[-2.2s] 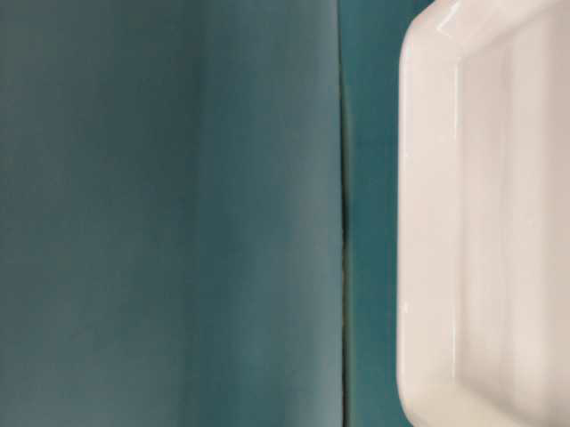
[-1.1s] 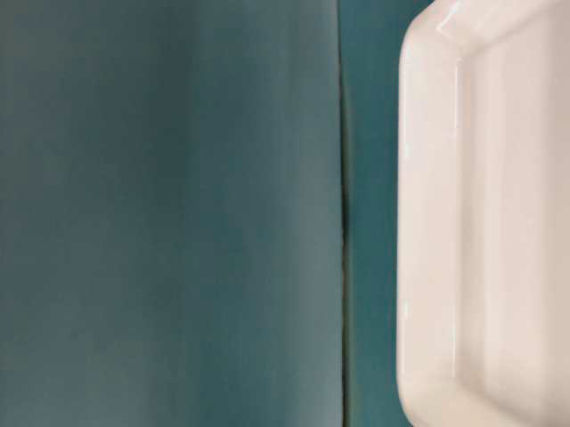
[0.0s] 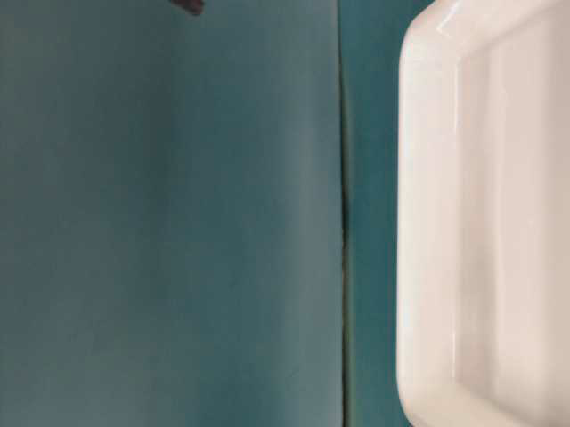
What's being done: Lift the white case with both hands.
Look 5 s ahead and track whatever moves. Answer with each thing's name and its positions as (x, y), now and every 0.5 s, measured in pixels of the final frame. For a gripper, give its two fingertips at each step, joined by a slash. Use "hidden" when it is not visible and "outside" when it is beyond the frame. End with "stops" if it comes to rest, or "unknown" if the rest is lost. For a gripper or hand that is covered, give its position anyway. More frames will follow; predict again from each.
white case: (495, 218) (495, 218) (495, 218) (495, 218) (495, 218) (495, 218) (495, 218) (483, 219) (440, 212) (293, 202) (195, 197)
right gripper: (199, 11)/(199, 11) outside outside (423, 17)/(423, 17) (422, 20)/(422, 20) (476, 5)/(476, 5) (478, 5)/(478, 5) (468, 10)/(468, 10) outside outside outside

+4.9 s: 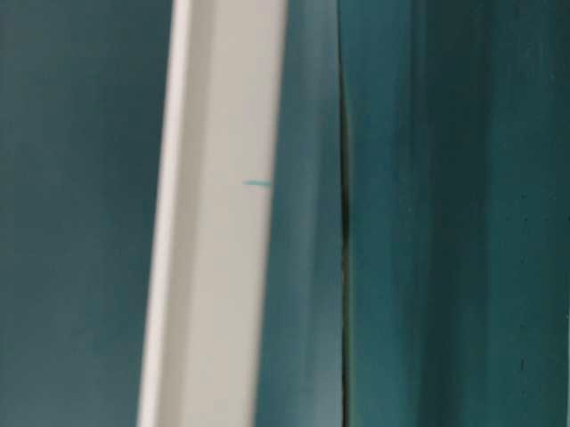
white case: (213, 197) (93, 194) (22, 194) hidden hidden (97, 202) (282, 210) (386, 210) (461, 207) (476, 208) (492, 209)

